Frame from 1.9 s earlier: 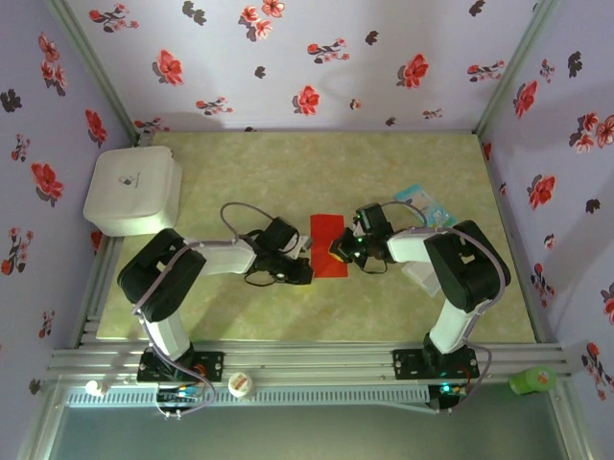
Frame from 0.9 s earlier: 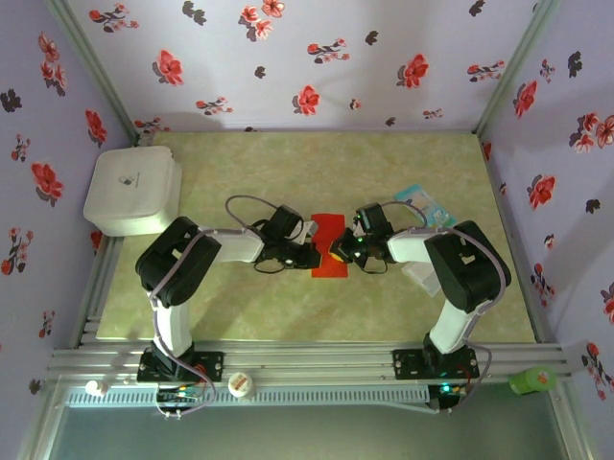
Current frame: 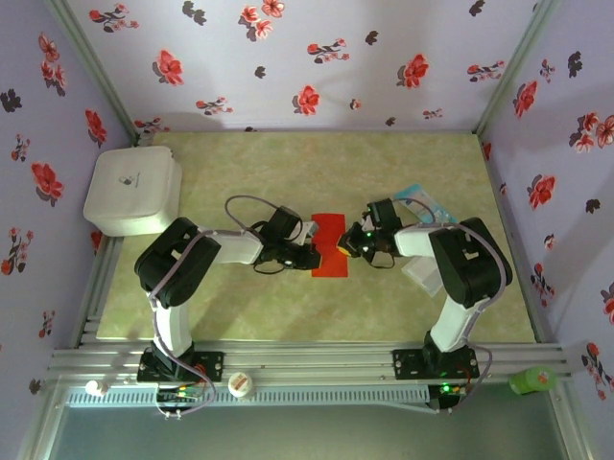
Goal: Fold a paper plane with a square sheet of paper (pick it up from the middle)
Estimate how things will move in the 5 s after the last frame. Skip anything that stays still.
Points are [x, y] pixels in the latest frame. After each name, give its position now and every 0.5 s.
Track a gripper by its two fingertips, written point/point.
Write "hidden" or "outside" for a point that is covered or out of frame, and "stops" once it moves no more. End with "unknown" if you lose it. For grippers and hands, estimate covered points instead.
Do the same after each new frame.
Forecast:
robot's left gripper: [320, 264]/[320, 264] [320, 264]/[320, 264] [318, 265]/[318, 265] [332, 249]/[332, 249] [332, 261]/[333, 261] [324, 271]/[324, 271] [311, 283]/[311, 283] [325, 243]/[325, 243] [320, 252]/[320, 252] stops
robot's right gripper: [339, 246]/[339, 246] [344, 233]/[344, 233] [338, 247]/[338, 247] [338, 247]/[338, 247] [338, 247]/[338, 247] [338, 248]/[338, 248] [338, 248]/[338, 248] [338, 243]/[341, 245] [347, 250]/[352, 255] [340, 265]/[348, 271] [338, 264]/[346, 271]

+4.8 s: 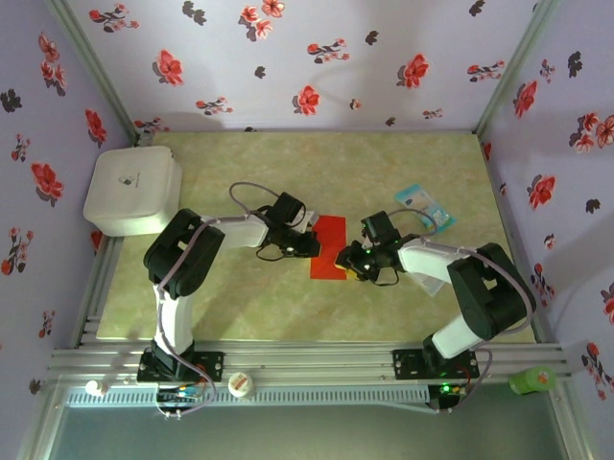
red paper sheet: [329, 248] [328, 247] [328, 246] [329, 246] [328, 246] [346, 235] [365, 229] [374, 234] [358, 241] [333, 250] [331, 251]
robot's left gripper: [319, 254]/[319, 254] [319, 254]/[319, 254] [319, 254]/[319, 254] [320, 254]/[320, 254] [320, 254]/[321, 254] [303, 222]/[310, 222] [241, 206]/[272, 202] [221, 223]/[249, 211] [208, 228]/[236, 213] [216, 233]/[243, 218] [265, 228]/[284, 221]
robot's right gripper: [338, 265]/[346, 271] [334, 258]/[342, 264] [334, 244]/[342, 252] [337, 238]/[342, 244] [339, 241]/[340, 242] [349, 231]/[349, 231] [369, 222]/[370, 222] [376, 225]/[376, 225] [348, 238]/[348, 238] [311, 249]/[321, 249] [343, 241]/[344, 241]

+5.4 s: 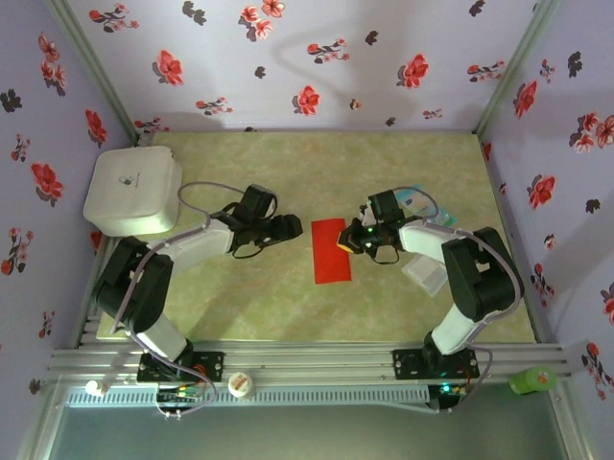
robot's left gripper: [280, 236]/[299, 229] [284, 236]/[303, 229] [289, 239]/[308, 232] [298, 240]/[316, 234] [307, 245]/[319, 241] [310, 246]/[321, 242] [313, 246]/[320, 243] [316, 246]/[318, 245] [307, 245]/[308, 245] stops
robot's right gripper: [339, 243]/[340, 244] [336, 243]/[337, 243] [341, 247]/[341, 248] [341, 250]/[342, 250] [341, 249]/[342, 250] [341, 249]/[342, 250] [341, 249]/[342, 250] [341, 249]/[342, 250] [343, 243]/[346, 247] [318, 255]/[329, 249] [309, 280]/[318, 266]

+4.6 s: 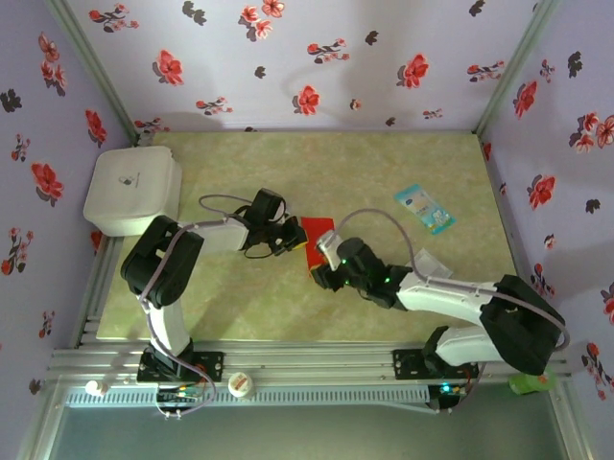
robot's left gripper: [306, 240]/[307, 240] [307, 240]/[307, 240] [308, 238]/[309, 238] [309, 238]/[309, 237] [309, 237]/[309, 237] [307, 238]/[308, 238] [298, 242]/[308, 234] [290, 224]/[303, 216] [307, 220]/[312, 217] [312, 235]/[317, 233] [312, 237]/[317, 235]
robot's right gripper: [315, 267]/[326, 258] [311, 280]/[319, 265] [315, 276]/[323, 263] [318, 269]/[324, 261] [322, 268]/[324, 266] [321, 268]/[322, 266] [318, 267]/[318, 267] [310, 270]/[310, 270] [309, 267]/[309, 267] [312, 264]/[312, 264] [317, 262]/[317, 262]

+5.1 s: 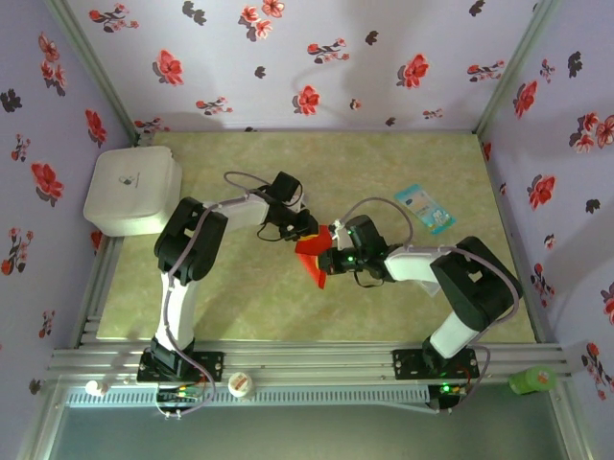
robot's left gripper: [312, 237]/[317, 235] [312, 236]/[317, 235] [312, 236]/[316, 234] [311, 236]/[316, 235] [311, 236]/[316, 235] [311, 236]/[316, 235] [311, 236]/[316, 234] [306, 227]/[317, 224] [305, 239]/[305, 239] [312, 243]/[313, 243] [311, 254]/[311, 254]

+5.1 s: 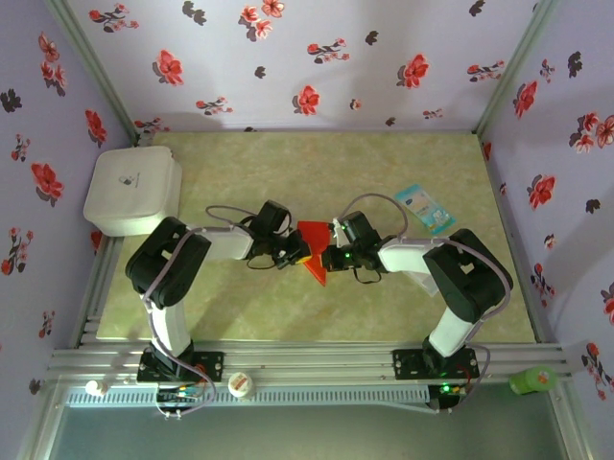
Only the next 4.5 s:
robot's right gripper: [324, 261]/[324, 261] [323, 260]/[324, 260] [326, 250]/[333, 251] [312, 263]/[312, 263] [311, 270]/[312, 270] [315, 273]/[316, 273] [311, 277]/[311, 277] [313, 279]/[314, 279] [313, 280]/[314, 281] [320, 289]/[322, 289]

